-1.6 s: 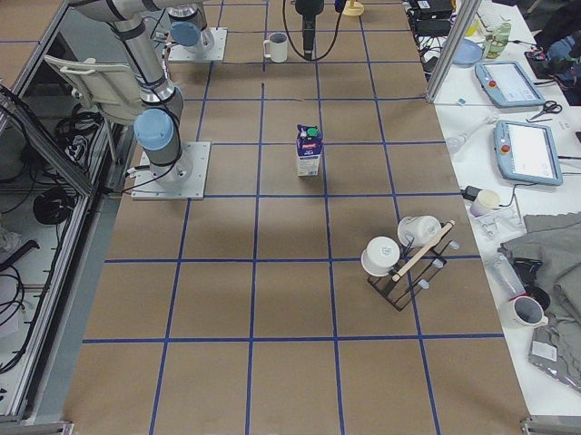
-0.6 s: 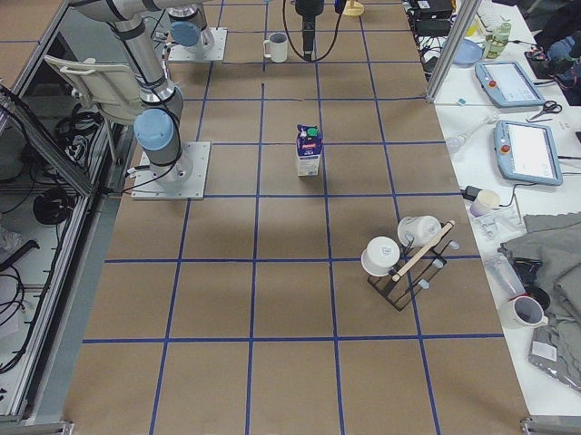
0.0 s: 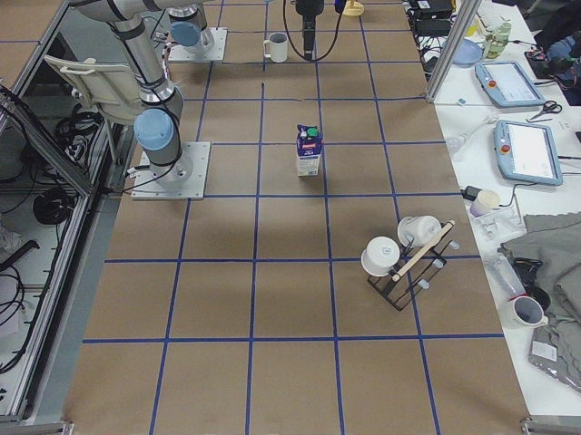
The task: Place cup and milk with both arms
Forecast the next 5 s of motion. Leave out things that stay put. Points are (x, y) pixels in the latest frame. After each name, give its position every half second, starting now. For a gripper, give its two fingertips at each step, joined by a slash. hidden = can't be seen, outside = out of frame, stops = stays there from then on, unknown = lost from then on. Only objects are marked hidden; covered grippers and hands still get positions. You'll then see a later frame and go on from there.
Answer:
white mug: (277, 47) (277, 47) (277, 47) (277, 47) (277, 47) (277, 47) (277, 47) (277, 47) (279, 49) (283, 49) (310, 40)
robot's left gripper: outside outside outside outside outside/(300, 4) (290, 16)/(290, 27) (282, 26)/(282, 37) (279, 32)/(278, 43) (279, 39)/(279, 45) (283, 44)/(283, 44) (308, 31)/(308, 32)

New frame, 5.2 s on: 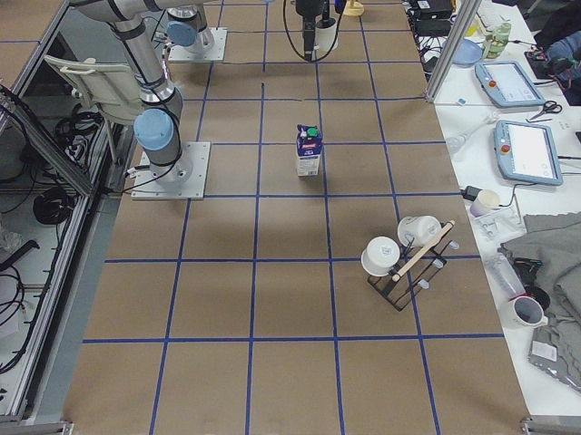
white mug: (325, 35) (339, 58) (348, 78) (348, 83) stops
blue and white milk carton: (309, 151) (309, 151) (309, 151) (309, 151) (309, 151) (309, 151) (310, 153) (325, 138) (344, 118) (353, 105) (353, 100)
robot's left gripper: (324, 29)/(324, 29) (345, 52)/(345, 52) (347, 72)/(347, 72) (347, 77)/(347, 77) (353, 53)/(354, 62) (344, 4)/(344, 14) outside outside stops
robot's right gripper: (309, 43)/(308, 60) (309, 43)/(309, 60) (312, 51)/(312, 68) (316, 84)/(318, 102) (312, 115)/(316, 134) (307, 130)/(312, 148) (309, 137)/(311, 145) (318, 129)/(320, 136) (350, 103)/(351, 110) (351, 85)/(352, 91) (352, 81)/(352, 87)

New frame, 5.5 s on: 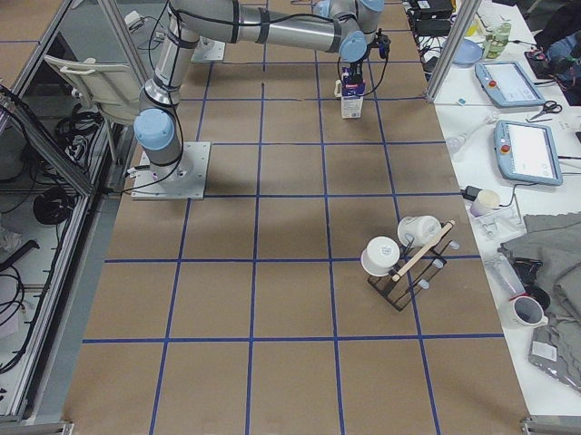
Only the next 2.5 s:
robot's right gripper: (352, 80)/(352, 87) (351, 61)/(352, 78) (332, 36)/(333, 53) (310, 38)/(310, 55) (310, 39)/(310, 56) (316, 44)/(316, 62)

